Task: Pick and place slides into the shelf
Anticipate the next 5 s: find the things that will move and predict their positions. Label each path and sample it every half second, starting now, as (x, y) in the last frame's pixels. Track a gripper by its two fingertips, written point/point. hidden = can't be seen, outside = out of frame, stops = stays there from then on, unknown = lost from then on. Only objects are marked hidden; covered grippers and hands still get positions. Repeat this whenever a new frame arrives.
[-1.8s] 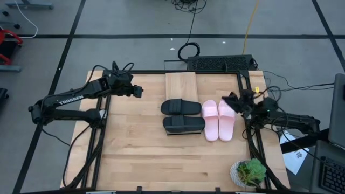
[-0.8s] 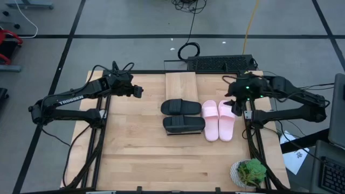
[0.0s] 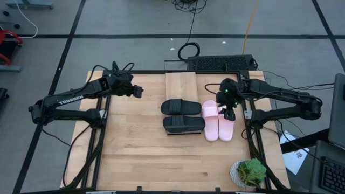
pink slide sandal: (210, 121) (210, 121) (210, 121) (210, 121) (210, 122) (210, 124) (210, 124) (210, 124) (210, 126) (211, 127) (212, 129)
robot's right gripper: (218, 113)/(218, 107) (214, 110)/(213, 105) (211, 108)/(211, 104) (211, 110)/(211, 106) (210, 113)/(211, 110) (211, 113)/(212, 110) (211, 112)/(211, 110) (211, 112)/(211, 110) (212, 116)/(211, 113) (213, 119)/(214, 117) (214, 121)/(214, 118)

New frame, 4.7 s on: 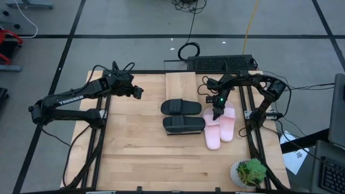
pink slide sandal: (212, 128) (212, 129) (213, 124) (214, 120) (215, 112) (216, 93) (202, 75) (186, 62) (175, 68) (173, 80) (172, 87)
robot's left gripper: (141, 90)/(143, 91) (141, 90)/(143, 90) (141, 90)/(143, 90) (141, 90)/(143, 90) (141, 90)/(143, 90) (142, 90)/(143, 91) (145, 88)/(147, 89) (150, 79)/(151, 79) (152, 78)/(152, 78) (156, 80)/(156, 80) (161, 87)/(160, 87)
robot's right gripper: (214, 120)/(214, 118) (213, 120)/(214, 119) (216, 117)/(216, 117) (217, 110)/(217, 110) (217, 102)/(217, 102) (216, 87)/(216, 87) (209, 67)/(209, 67) (193, 54)/(193, 54) (183, 62)/(183, 62) (180, 73)/(180, 73) (178, 77)/(178, 77)

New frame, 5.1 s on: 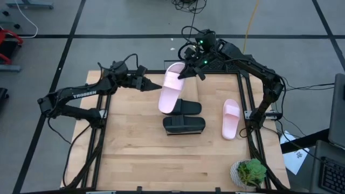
pink slide sandal: (172, 87) (172, 87) (171, 87) (171, 86) (171, 86) (171, 85) (170, 81) (169, 76) stops
robot's left gripper: (161, 88)/(161, 87) (161, 87)/(161, 87) (162, 83)/(162, 83) (162, 81)/(162, 81) (162, 81)/(162, 81) (161, 78)/(160, 78) (161, 86)/(160, 86) (162, 87)/(162, 87) (162, 89)/(162, 89) (161, 88)/(162, 88) (159, 86)/(160, 86)
robot's right gripper: (178, 77)/(178, 77) (178, 77)/(178, 77) (178, 77)/(178, 77) (178, 76)/(178, 76) (178, 76)/(178, 76) (178, 76)/(178, 76) (179, 70)/(179, 70) (178, 66)/(178, 66) (177, 67)/(177, 67) (176, 67)/(175, 65) (178, 71)/(176, 68)

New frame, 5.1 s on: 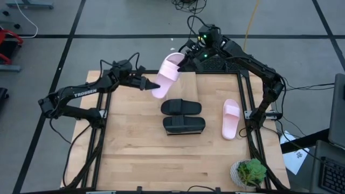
pink slide sandal: (168, 75) (163, 63) (139, 31) (140, 24) (149, 24) (157, 24) (161, 25) (165, 29) (166, 31) (190, 17) (191, 43)
robot's left gripper: (159, 85)/(159, 85) (156, 80)/(156, 80) (146, 46)/(146, 46) (139, 41)/(138, 41) (162, 46)/(162, 46) (171, 44)/(171, 44) (171, 44)/(171, 44) (174, 47)/(174, 47) (175, 48)/(174, 50) (178, 81)/(171, 81) (173, 95)/(166, 93)
robot's right gripper: (178, 70)/(176, 68) (189, 58)/(187, 55) (187, 52)/(187, 48) (187, 42)/(187, 38) (178, 53)/(179, 49) (180, 53)/(180, 49) (179, 55)/(179, 51) (179, 52)/(179, 50) (181, 49)/(181, 48) (202, 39)/(203, 39) (209, 54)/(209, 54)

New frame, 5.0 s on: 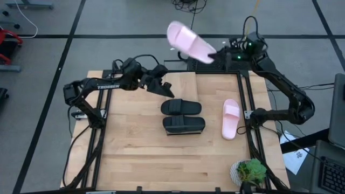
pink slide sandal: (191, 43) (192, 63) (185, 78) (181, 87) (179, 89) (181, 87) (180, 91) (181, 94) stops
robot's left gripper: (173, 95)/(166, 93) (166, 85)/(159, 83) (149, 76)/(143, 74) (147, 77)/(142, 76) stops
robot's right gripper: (209, 54)/(209, 54) (210, 69)/(210, 68) (202, 79)/(202, 79) (195, 87)/(196, 87) (194, 88)/(194, 88) (195, 86)/(195, 86) (194, 92)/(195, 92) (197, 95)/(198, 95) stops

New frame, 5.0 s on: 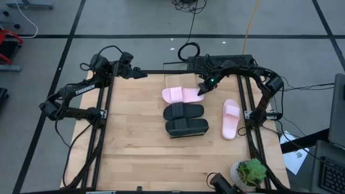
robot's right gripper: (198, 95)/(200, 95) (198, 95)/(200, 94) (198, 94)/(201, 93) (197, 94)/(201, 93) (199, 91)/(202, 90) (202, 80)/(205, 81) (226, 100)/(230, 98) (236, 114)/(240, 110) (240, 117)/(244, 112) (234, 109)/(237, 103) (234, 110)/(236, 105)

